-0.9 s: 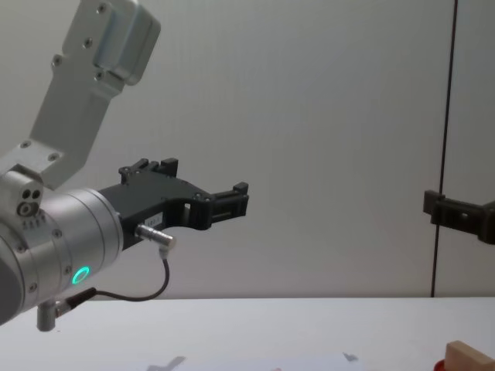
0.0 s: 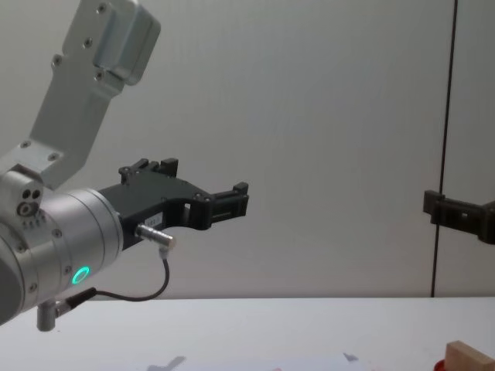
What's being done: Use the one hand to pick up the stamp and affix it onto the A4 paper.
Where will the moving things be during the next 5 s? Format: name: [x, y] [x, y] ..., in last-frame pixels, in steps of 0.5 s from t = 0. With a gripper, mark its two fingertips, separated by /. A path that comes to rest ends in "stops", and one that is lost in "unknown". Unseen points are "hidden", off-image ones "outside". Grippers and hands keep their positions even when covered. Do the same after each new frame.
wooden block stamp: [469, 362] [469, 362] [469, 362] [469, 362] [469, 362] [469, 362] [457, 348] [442, 330] [416, 327] [374, 347] [332, 367]
right gripper: [429, 202]/[493, 185] [450, 227]/[493, 211] [493, 293]/[493, 277] [490, 341]/[493, 324] [457, 360]/[493, 343] [441, 361]/[487, 344] [430, 344]/[469, 331] [420, 324]/[449, 315] [398, 321]/[420, 316] [358, 344]/[378, 341] [317, 366]/[336, 366]

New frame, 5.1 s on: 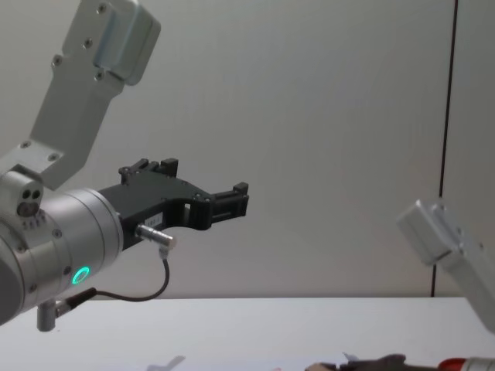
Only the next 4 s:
wooden block stamp: [324, 369] hidden [315, 369] [340, 301] [434, 287] [487, 320] [480, 343] [473, 358] [473, 358]
right gripper: [309, 369]/[328, 369] outside [299, 369]/[319, 369] [322, 291]/[344, 288] [414, 274]/[438, 270] [469, 310]/[492, 304] [459, 336]/[481, 329] [450, 347]/[473, 338] [439, 354]/[482, 335]

